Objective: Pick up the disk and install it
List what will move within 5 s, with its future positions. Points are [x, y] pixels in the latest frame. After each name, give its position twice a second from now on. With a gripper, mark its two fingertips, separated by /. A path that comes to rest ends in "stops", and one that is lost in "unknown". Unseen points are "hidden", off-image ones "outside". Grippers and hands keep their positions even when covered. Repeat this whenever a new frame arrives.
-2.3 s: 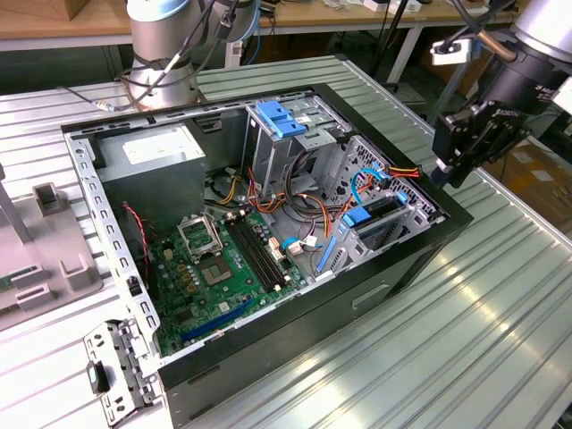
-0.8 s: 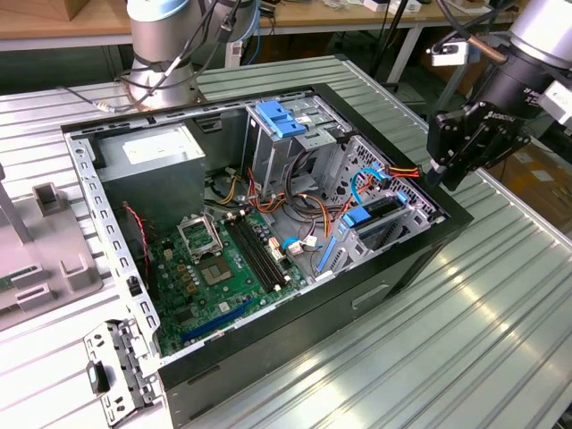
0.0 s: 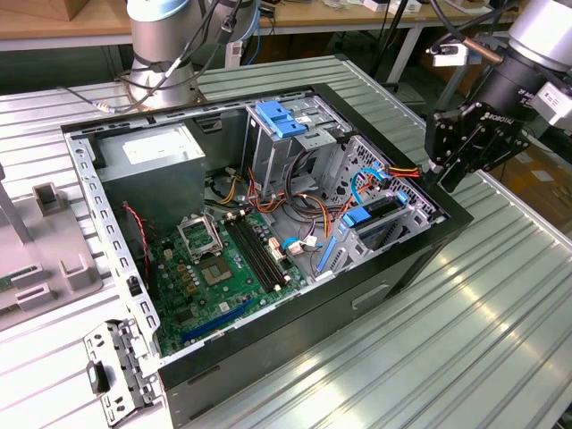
gripper: [431, 182]/[447, 185] [433, 181]/[449, 183] [434, 180]/[451, 182] [434, 180]/[451, 182] [431, 177]/[448, 179] [431, 177]/[448, 179] [428, 177]/[445, 179] [427, 179]/[444, 182] [425, 179]/[442, 183] [420, 175]/[437, 179] [415, 172]/[432, 176]

